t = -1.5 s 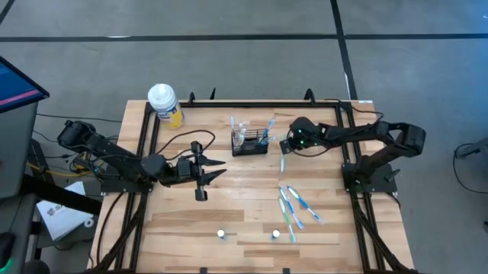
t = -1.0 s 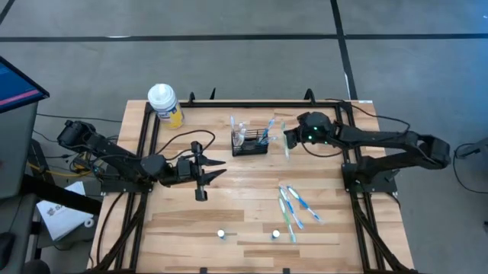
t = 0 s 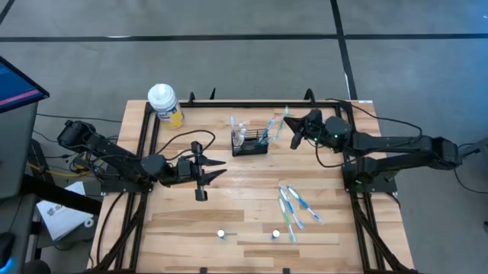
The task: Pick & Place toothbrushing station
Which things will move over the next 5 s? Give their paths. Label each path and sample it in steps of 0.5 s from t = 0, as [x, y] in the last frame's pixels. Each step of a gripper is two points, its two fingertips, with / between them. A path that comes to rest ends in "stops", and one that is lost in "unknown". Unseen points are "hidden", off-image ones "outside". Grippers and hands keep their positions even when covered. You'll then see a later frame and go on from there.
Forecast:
green and white toothbrush: [281, 123] [274, 123] [266, 123] [264, 125] [262, 128] [261, 130] [261, 130] [261, 131] [259, 134] stops
robot's right gripper: [284, 118]/[284, 118] [274, 117]/[274, 117] [268, 117]/[268, 117] [265, 119]/[265, 119] [262, 122]/[262, 122] [262, 123]/[262, 123] [262, 123]/[262, 123] [260, 125]/[262, 123] [265, 125]/[266, 122] stops

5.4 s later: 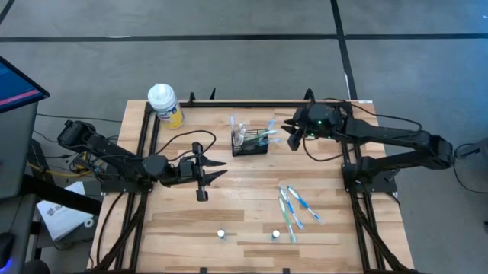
robot's right gripper: [281, 126]/[284, 122] [280, 128]/[283, 124] [277, 131]/[279, 128] [275, 132]/[276, 130] [275, 129]/[275, 129] [271, 121]/[271, 121] [265, 127]/[265, 127] [261, 126]/[261, 126] [263, 123]/[263, 123] [263, 126]/[264, 122] [266, 127]/[269, 120]

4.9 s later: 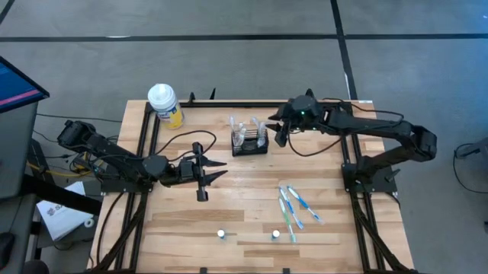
robot's right gripper: [265, 126]/[268, 119] [271, 140]/[273, 134] [277, 176]/[277, 170] [279, 208]/[278, 202] [279, 217]/[277, 210] [275, 230]/[272, 224] [278, 235]/[274, 229] [278, 242]/[273, 236] stops

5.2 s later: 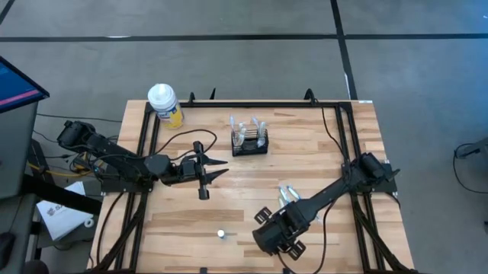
robot's right gripper: [277, 243]/[270, 235] [278, 239]/[272, 232] [278, 239]/[272, 233] [279, 239]/[273, 232] [282, 238]/[275, 230] [279, 240]/[272, 232] [277, 240]/[271, 233] [276, 241]/[271, 234] [276, 239]/[272, 235] [273, 236]/[270, 232] [262, 207]/[260, 203]

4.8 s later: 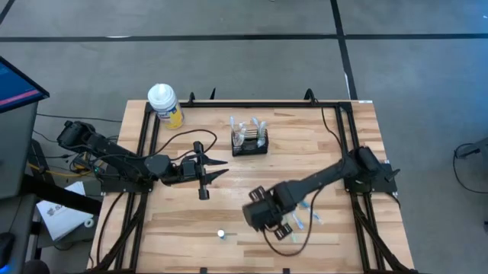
robot's left gripper: [228, 164]/[229, 169] [228, 163]/[229, 169] [228, 163]/[229, 169] [228, 163]/[229, 169] [224, 161]/[225, 167] [207, 160]/[208, 166] [203, 164]/[204, 170] stops
robot's right gripper: [266, 220]/[263, 216] [258, 189]/[257, 185] [253, 169]/[252, 164] [254, 144]/[253, 140] [253, 137]/[253, 133] [252, 136]/[251, 132] [249, 135]/[249, 131] [251, 134]/[250, 130] [251, 136]/[250, 132] [250, 138]/[249, 135] [248, 139]/[246, 135]

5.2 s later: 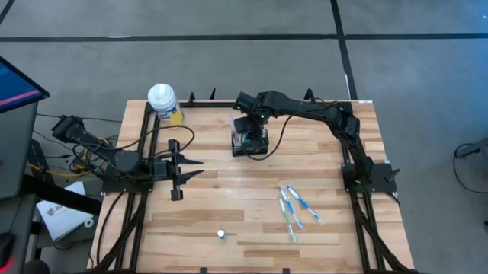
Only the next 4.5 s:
robot's right gripper: [247, 138]/[246, 135] [248, 142]/[246, 138] [248, 142]/[246, 137] [248, 140]/[246, 135] [250, 138]/[249, 133] [255, 133]/[255, 128] [262, 127]/[262, 121] [271, 123]/[273, 119] stops

